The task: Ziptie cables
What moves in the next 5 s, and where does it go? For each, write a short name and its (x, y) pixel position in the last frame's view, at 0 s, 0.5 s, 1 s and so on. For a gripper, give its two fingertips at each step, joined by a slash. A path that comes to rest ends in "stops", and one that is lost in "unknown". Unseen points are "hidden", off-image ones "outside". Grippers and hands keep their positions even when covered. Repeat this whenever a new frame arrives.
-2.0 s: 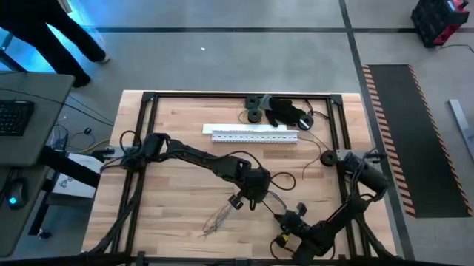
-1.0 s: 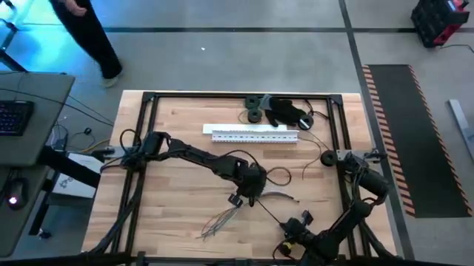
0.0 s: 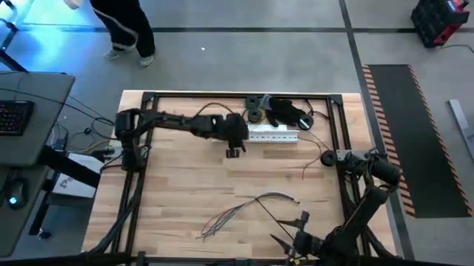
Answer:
bundle of coloured wires: (243, 208) (243, 208) (243, 208) (243, 208) (243, 208) (243, 208) (244, 207) (241, 210) (238, 214) (240, 209) (241, 195)
black zip tie: (277, 221) (277, 221) (277, 221) (277, 221) (277, 221) (277, 221) (270, 220) (265, 227) (260, 233) (258, 231) (252, 221)
white slotted cable duct: (255, 136) (253, 147) (255, 174) (250, 179) stops
left gripper: (244, 151)/(241, 138) (241, 162)/(239, 150) (234, 186)/(235, 173) (227, 195)/(226, 183) (215, 211)/(207, 205) (220, 224)/(213, 219) (223, 220)/(218, 215) (233, 216)/(229, 208) (243, 211)/(239, 202) (229, 211)/(225, 205) (210, 201)/(207, 199)
right gripper: (270, 234)/(276, 220) (267, 232)/(274, 218) (263, 228)/(270, 215) (262, 225)/(269, 212) (275, 228)/(278, 214) (293, 205)/(298, 195) (287, 208)/(290, 205) (280, 213)/(282, 210) (272, 218)/(274, 215) (278, 213)/(280, 209) (281, 198)/(283, 195)

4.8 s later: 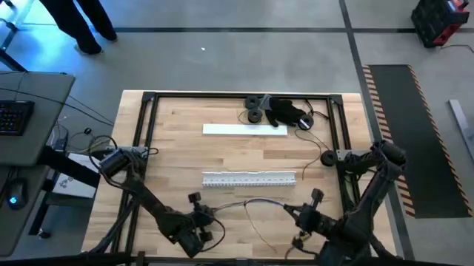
bundle of coloured wires: (243, 205) (238, 180) (244, 175) (244, 178) stops
black zip tie: (257, 229) (244, 209) (253, 205) (253, 204) (253, 204) (255, 204) stops
left gripper: (216, 211)/(213, 208) (201, 186)/(198, 184) (204, 180)/(201, 177) (203, 183)/(200, 180) (197, 190)/(193, 187) (199, 189)/(195, 187) (201, 187)/(198, 188) (203, 183)/(199, 181) (203, 173)/(198, 168) (199, 163)/(194, 158) (199, 163)/(193, 159)
right gripper: (283, 208)/(285, 205) (278, 183)/(281, 180) (281, 180)/(285, 177) (281, 180)/(284, 177) (280, 181)/(284, 178) (281, 185)/(287, 180) (282, 188)/(290, 182) (278, 184)/(285, 177) (270, 163)/(270, 155) (257, 141)/(255, 130) (256, 137)/(256, 125)

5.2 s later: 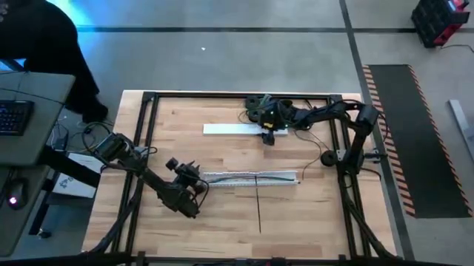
bundle of coloured wires: (246, 179) (246, 179) (246, 180) (245, 180) (242, 178) (242, 177) (240, 168) (239, 160) (239, 168) (239, 172) (240, 176)
black zip tie: (258, 204) (258, 204) (257, 205) (256, 206) (257, 201) (258, 198) (250, 181) (243, 168) (244, 172) (236, 197) (240, 201)
white slotted cable duct: (250, 179) (250, 179) (250, 180) (249, 180) (245, 179) (246, 177) (245, 168) (245, 161) (245, 169) (245, 173) (246, 177)
white flat duct cover: (245, 129) (246, 133) (239, 146) (233, 156) (231, 157) (231, 154) (229, 141) (227, 131) stops
left gripper: (200, 165)/(194, 161) (202, 176)/(197, 171) (201, 188)/(197, 182) (201, 198)/(198, 191) (201, 197)/(198, 191) (202, 195)/(198, 190) (200, 193)/(197, 188) (199, 191)/(196, 185) (201, 195)/(198, 189) (201, 195)/(198, 189) (204, 190)/(200, 184)
right gripper: (258, 135)/(258, 124) (260, 139)/(260, 129) (253, 154)/(244, 141) (244, 166)/(231, 151) (236, 164)/(228, 148) (236, 162)/(229, 147) (238, 156)/(231, 142) (240, 152)/(232, 142) (244, 160)/(242, 148) (236, 149)/(234, 137) (233, 146)/(230, 133)

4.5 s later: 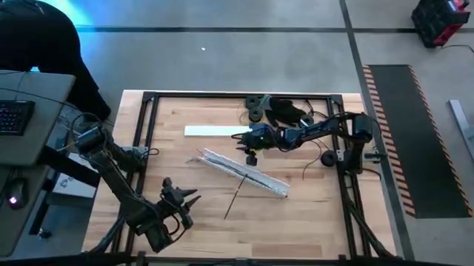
bundle of coloured wires: (239, 172) (240, 176) (241, 180) (242, 183) stops
black zip tie: (236, 197) (240, 201) (245, 206) (247, 209) (247, 209) (247, 209) (247, 209) (247, 213) stops
white slotted cable duct: (245, 173) (246, 177) (246, 181) (247, 183) stops
white flat duct cover: (227, 131) (227, 131) (227, 131) (227, 131) (227, 134) (232, 146) (221, 151) (206, 155) (203, 156) (218, 157) (227, 156)
left gripper: (201, 195)/(198, 189) (204, 190)/(200, 184) (206, 185)/(202, 179) (204, 183)/(200, 179) (201, 185)/(198, 183) (201, 189)/(199, 187) stops
right gripper: (236, 149)/(234, 137) (233, 146)/(230, 133) (229, 143)/(226, 130) (233, 137)/(234, 126) (241, 141)/(241, 130) (249, 153)/(248, 142) (238, 156)/(238, 146) (226, 162)/(224, 150) (226, 162)/(224, 151) (241, 162)/(240, 151) (249, 161)/(248, 150)

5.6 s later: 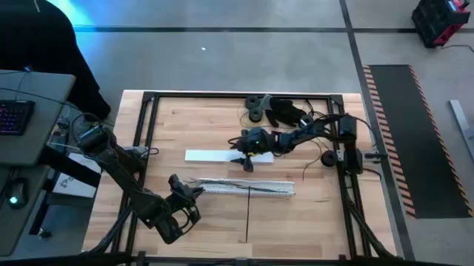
white flat duct cover: (229, 156) (229, 156) (231, 157) (239, 159) (241, 168) (244, 177) (245, 182) stops
left gripper: (205, 190)/(203, 187) (204, 191)/(202, 188) (205, 190)/(203, 187) (205, 188)/(203, 185) (201, 185)/(199, 182) (198, 181)/(196, 179) (198, 180)/(195, 178) (201, 181)/(199, 179) stops
right gripper: (230, 161)/(230, 148) (227, 163)/(227, 149) (229, 163)/(229, 150) (237, 165)/(237, 153) (239, 174)/(239, 161) (242, 183)/(242, 169) (244, 189)/(244, 175) stops

